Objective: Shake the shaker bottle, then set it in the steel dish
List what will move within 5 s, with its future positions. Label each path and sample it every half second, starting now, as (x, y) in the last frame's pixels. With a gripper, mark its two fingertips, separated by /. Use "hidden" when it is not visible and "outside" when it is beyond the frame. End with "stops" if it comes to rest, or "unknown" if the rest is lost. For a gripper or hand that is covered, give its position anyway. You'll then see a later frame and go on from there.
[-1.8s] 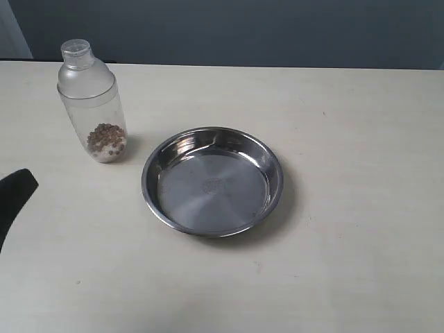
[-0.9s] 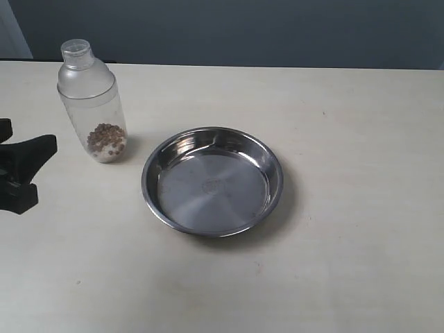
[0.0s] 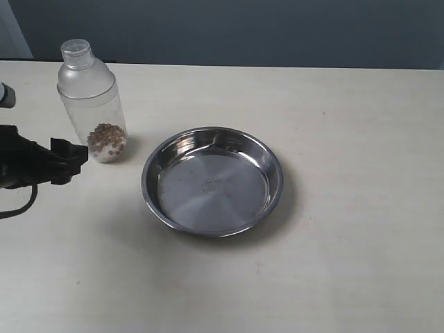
clear plastic shaker bottle: (92, 101) (92, 101) (92, 101) (92, 101) (92, 101) (92, 101) (94, 100) (100, 95) (106, 93) (110, 92) (110, 92)
robot's left gripper: (42, 144)/(90, 149) (61, 123)/(108, 135) (91, 155)/(113, 166) (81, 152)/(126, 162) (64, 129)/(107, 133) (63, 138)/(108, 149) (65, 126)/(116, 136) (76, 94)/(128, 106) (71, 109)/(123, 118) (87, 110)/(135, 122) (89, 108)/(137, 119)

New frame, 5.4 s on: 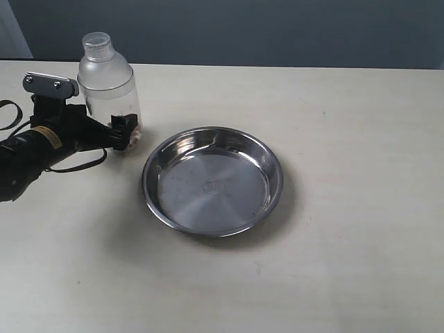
clear plastic shaker bottle: (110, 92) (110, 92) (110, 91) (110, 89) (142, 97) (202, 102) (209, 83) (220, 86) (227, 99) (228, 82) (226, 71)
robot's left gripper: (89, 106)/(137, 116) (97, 106)/(143, 116) (101, 87)/(142, 96) (103, 90)/(144, 97) (109, 79)/(152, 89) (200, 102)/(240, 120) (212, 70)/(256, 88) (216, 93)/(259, 119) (226, 121)/(266, 148) (209, 85)/(253, 113) (241, 71)/(288, 90)

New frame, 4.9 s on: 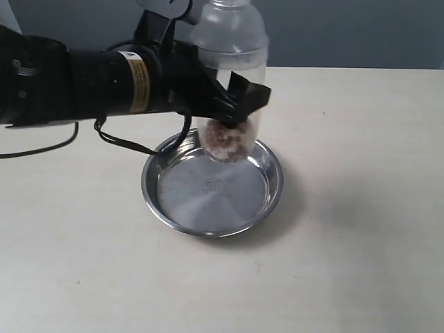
clear plastic shaker bottle: (230, 69) (213, 78) (197, 87) (212, 78) (224, 68) (221, 55) (217, 113) (222, 84) (218, 99) (169, 70) (176, 78)
robot's left gripper: (226, 71)/(273, 94) (212, 46)/(264, 56) (197, 89)/(246, 111) (203, 81)/(252, 103) (187, 75)/(238, 93) (219, 88)/(267, 114) (210, 97)/(255, 125) (221, 116)/(265, 147) (237, 101)/(285, 126) (192, 65)/(245, 82) (169, 80)/(221, 104)

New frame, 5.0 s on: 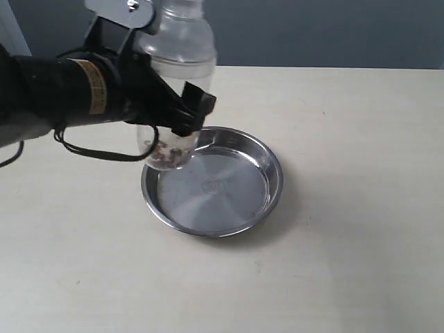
clear plastic shaker bottle: (176, 78) (214, 82) (212, 79) (176, 78) (210, 112) (195, 126) (202, 85) (188, 82) (200, 89) (196, 80) (219, 89)
robot's left gripper: (169, 80)/(221, 104) (212, 82)/(263, 109) (202, 83)/(253, 99) (175, 84)/(227, 108) (202, 109)/(249, 138) (186, 101)/(234, 127) (204, 85)/(252, 113) (212, 74)/(258, 95) (199, 91)/(247, 108) (207, 87)/(255, 109) (186, 84)/(235, 100)

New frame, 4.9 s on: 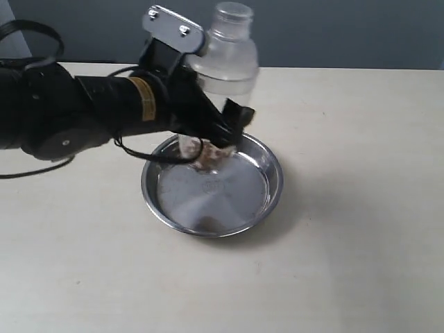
clear plastic shaker bottle: (220, 87) (215, 95) (209, 103) (212, 102) (220, 104) (218, 123) (213, 136) (222, 119) (221, 123) (218, 129) (220, 132)
robot's left gripper: (209, 88)/(256, 115) (208, 104)/(257, 119) (205, 81)/(255, 102) (207, 88)/(256, 108) (216, 98)/(264, 119) (212, 106)/(259, 132) (211, 111)/(256, 142) (214, 113)/(255, 145) (207, 117)/(250, 144) (206, 127)/(248, 149) (214, 130)/(255, 153)

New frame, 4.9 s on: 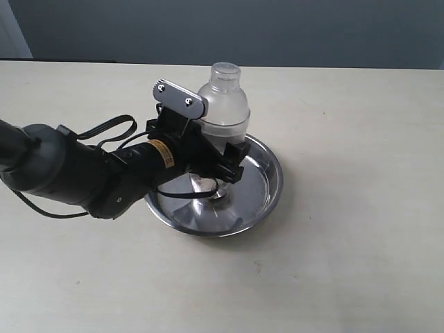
clear plastic shaker bottle: (220, 131) (219, 133) (218, 135) (216, 137) (213, 137) (210, 138) stops
robot's left gripper: (209, 127)/(251, 149) (217, 132)/(258, 155) (211, 135)/(253, 158) (203, 142)/(249, 169) (192, 156)/(238, 184) (187, 157)/(234, 185) (172, 164)/(221, 193) (122, 171)/(179, 199) outside/(32, 180) outside outside

